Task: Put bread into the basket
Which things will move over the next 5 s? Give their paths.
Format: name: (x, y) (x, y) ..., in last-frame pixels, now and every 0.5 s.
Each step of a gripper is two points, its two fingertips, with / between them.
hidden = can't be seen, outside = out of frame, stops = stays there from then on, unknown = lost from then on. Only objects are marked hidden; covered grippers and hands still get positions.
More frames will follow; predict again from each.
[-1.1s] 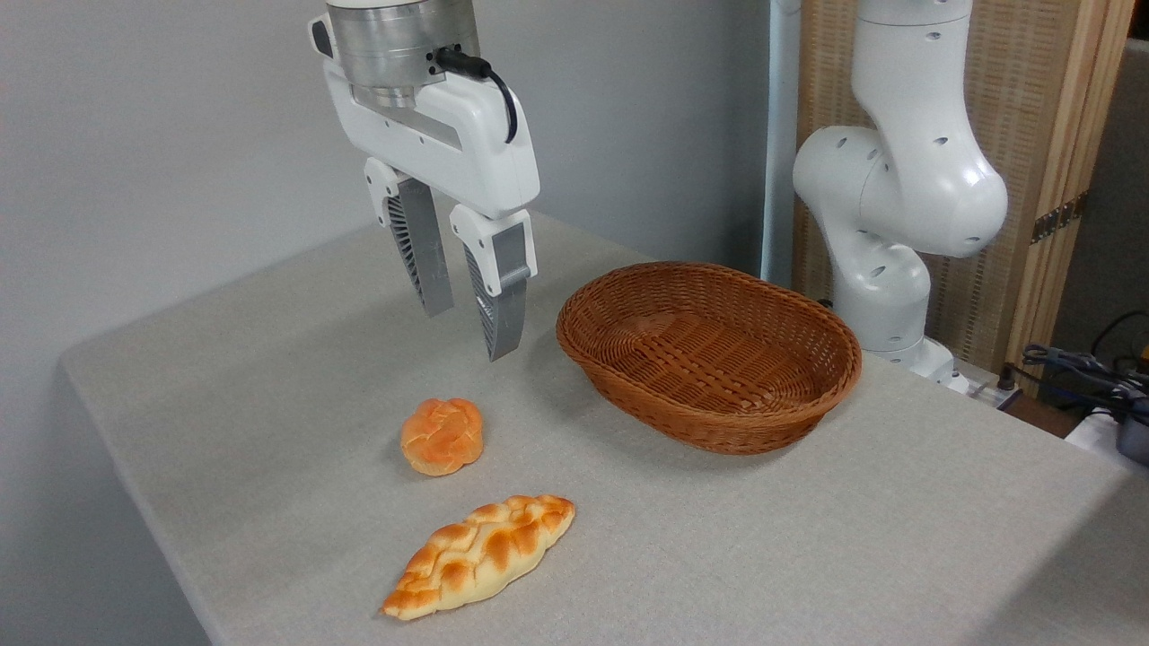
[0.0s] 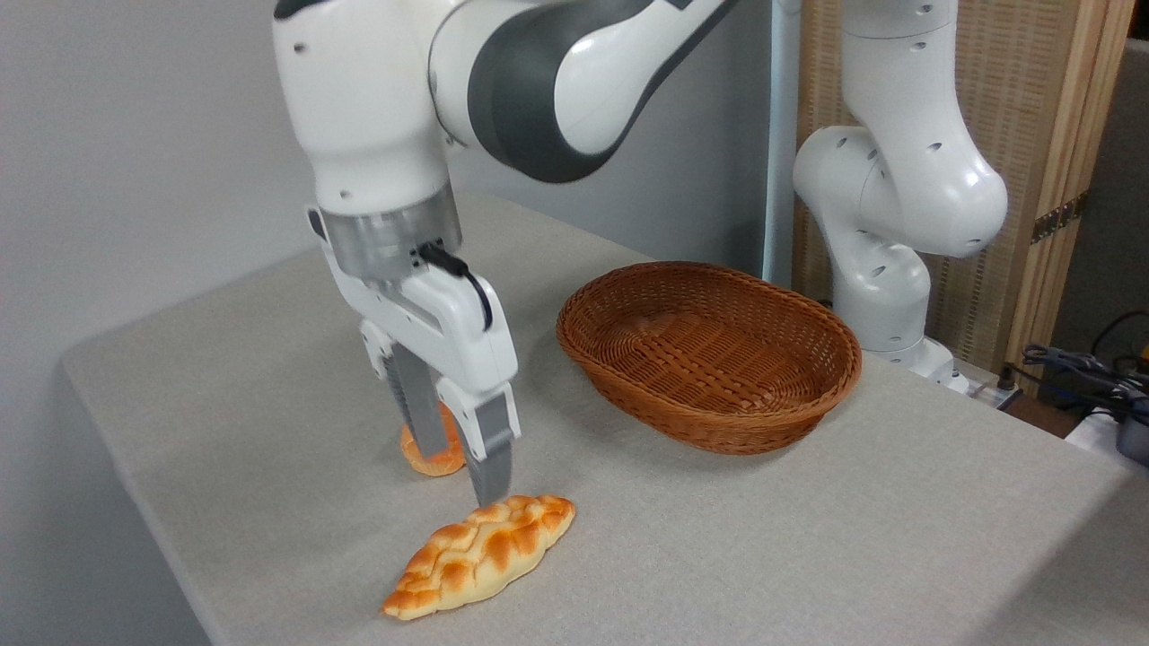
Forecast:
long braided bread loaf: (481, 554) (481, 554) (481, 554) (475, 549) (468, 541) (511, 432) (650, 317) (717, 306) (723, 325) (730, 344) (741, 371)
robot gripper: (434, 454)/(492, 502) (448, 485)/(504, 538) (462, 516)/(516, 573) (466, 523)/(508, 567) (466, 524)/(495, 550) (513, 415)/(538, 435) (650, 303)/(677, 318) (710, 292)/(744, 309) (707, 307)/(753, 330) (705, 321)/(763, 351) (702, 328)/(774, 361)

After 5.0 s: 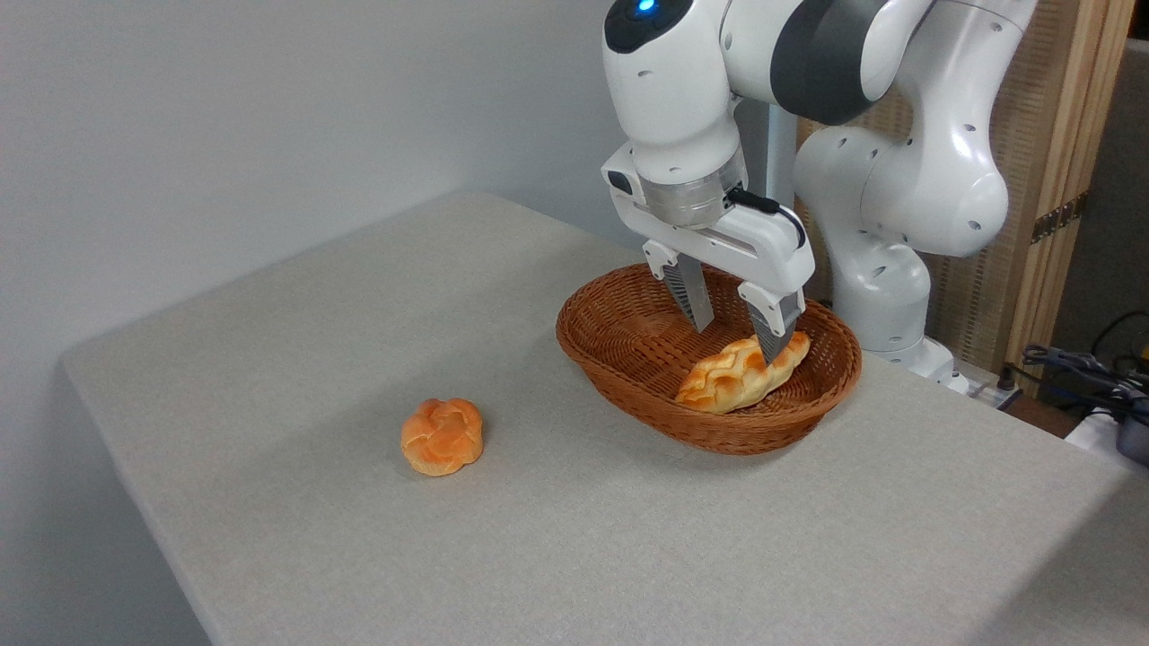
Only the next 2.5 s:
robot gripper: (702, 328)/(774, 361) (657, 271)/(725, 310) (544, 268)/(609, 310) (467, 298)/(528, 341) (449, 298)/(510, 341) (448, 301)/(508, 344)

